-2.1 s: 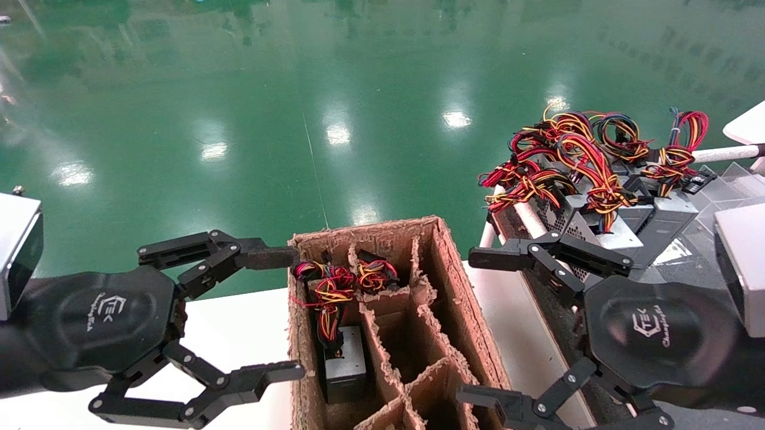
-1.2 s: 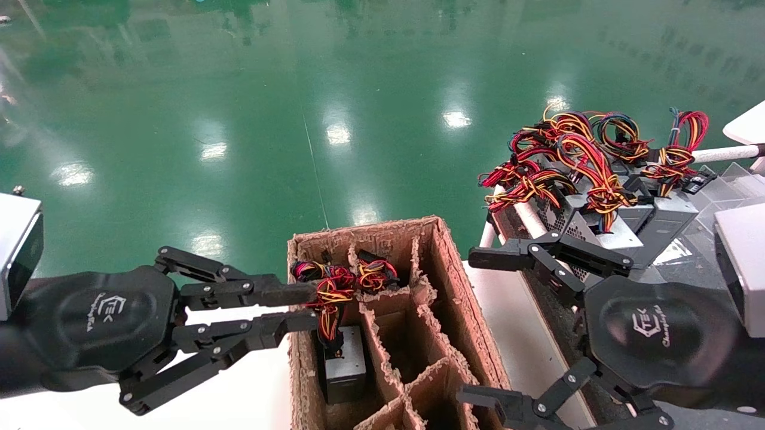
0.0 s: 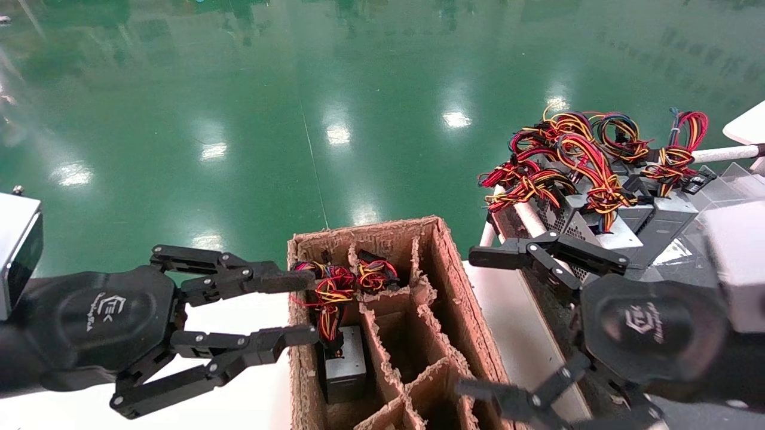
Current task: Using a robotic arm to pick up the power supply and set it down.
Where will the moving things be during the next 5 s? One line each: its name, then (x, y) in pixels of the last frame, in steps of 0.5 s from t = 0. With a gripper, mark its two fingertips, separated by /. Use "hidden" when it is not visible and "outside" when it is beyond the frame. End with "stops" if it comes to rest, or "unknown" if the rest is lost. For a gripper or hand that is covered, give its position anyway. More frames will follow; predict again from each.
grey power supply with cables: (381, 288) (381, 288) (381, 288) (381, 288) (381, 288) (381, 288) (381, 287) (382, 284) (387, 271) (392, 238) (399, 194)
robot's left gripper: (316, 324)/(316, 292) (306, 354)/(307, 268) (293, 377)/(296, 254) (289, 382)/(293, 251) stops
robot's right gripper: (461, 368)/(471, 274) (453, 334)/(469, 259) (413, 318)/(434, 265) (380, 301)/(403, 261) (367, 297)/(387, 261) (368, 294)/(380, 273) (372, 284)/(375, 277) (372, 253)/(374, 249) (373, 199)/(375, 195) (377, 133)/(380, 130) (390, 12)/(394, 9)

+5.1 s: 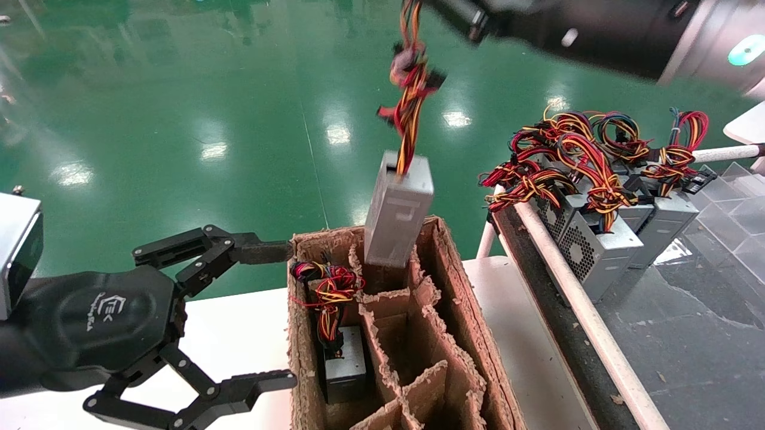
grey power supply with cables: (400, 185) (473, 163) (560, 200) (627, 241) (683, 272) (691, 270) (675, 248) (664, 241) (655, 244) (650, 251) (648, 253)
robot's right gripper: outside outside outside outside outside outside outside (732, 68)/(736, 65) (708, 78)/(711, 75) (699, 83)/(706, 78) (667, 92)/(686, 74)

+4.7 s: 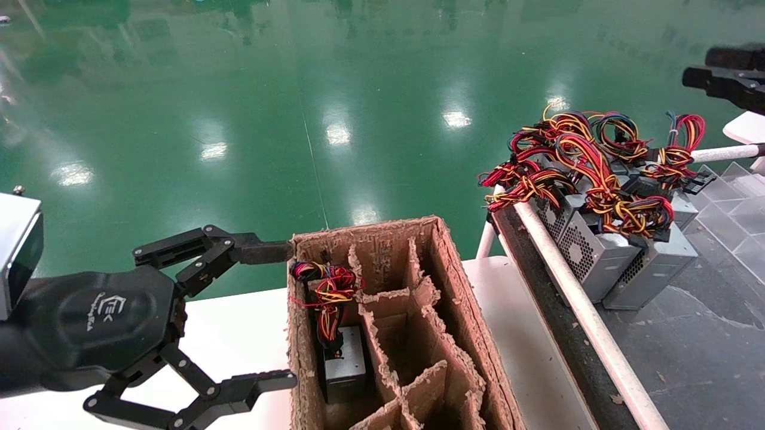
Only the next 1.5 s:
robot's right gripper: (691, 83)/(702, 74) (646, 107)/(669, 80) (589, 158)/(615, 112) (530, 231)/(550, 168)

